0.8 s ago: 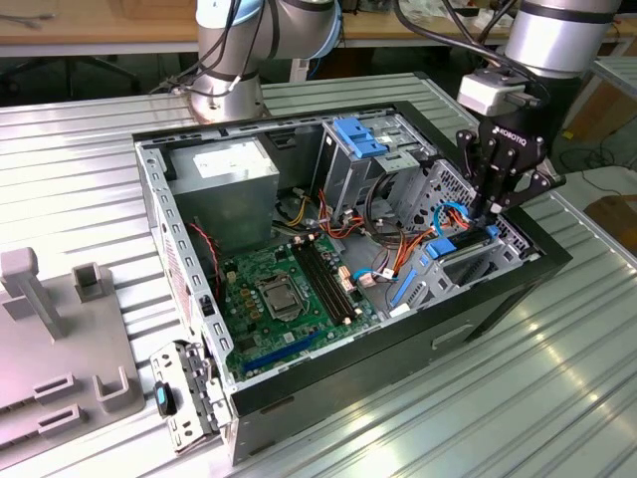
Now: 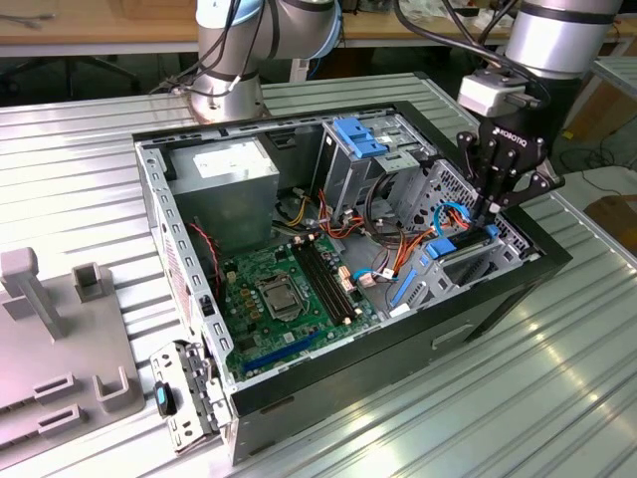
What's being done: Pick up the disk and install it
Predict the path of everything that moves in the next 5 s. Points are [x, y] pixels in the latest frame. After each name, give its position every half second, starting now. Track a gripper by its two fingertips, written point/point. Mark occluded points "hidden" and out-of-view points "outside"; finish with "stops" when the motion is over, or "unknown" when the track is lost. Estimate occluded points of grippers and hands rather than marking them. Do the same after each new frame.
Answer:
gripper: [484, 217]/[488, 219] [483, 218]/[486, 220] [482, 218]/[485, 220] [480, 218]/[484, 221] [474, 218]/[478, 221] stops

